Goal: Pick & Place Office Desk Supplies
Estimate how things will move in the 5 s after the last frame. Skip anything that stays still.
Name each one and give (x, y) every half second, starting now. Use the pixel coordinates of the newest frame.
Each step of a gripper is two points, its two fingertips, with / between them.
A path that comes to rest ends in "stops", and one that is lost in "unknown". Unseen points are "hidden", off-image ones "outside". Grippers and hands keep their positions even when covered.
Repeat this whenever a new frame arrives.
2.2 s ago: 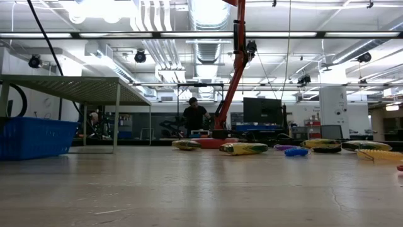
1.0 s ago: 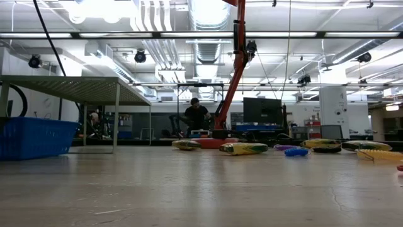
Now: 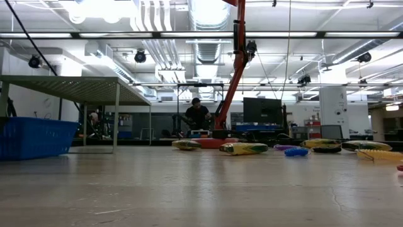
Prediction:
robot's right gripper: outside outside outside outside outside outside outside outside outside outside (321, 13)/(321, 13)

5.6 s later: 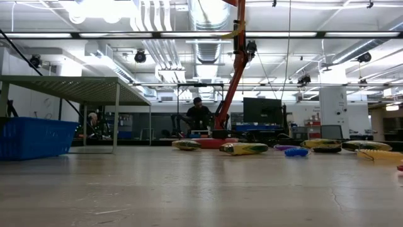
yellow rubber band: (224, 19) (6, 26) hidden hidden hidden hidden hidden hidden hidden hidden hidden

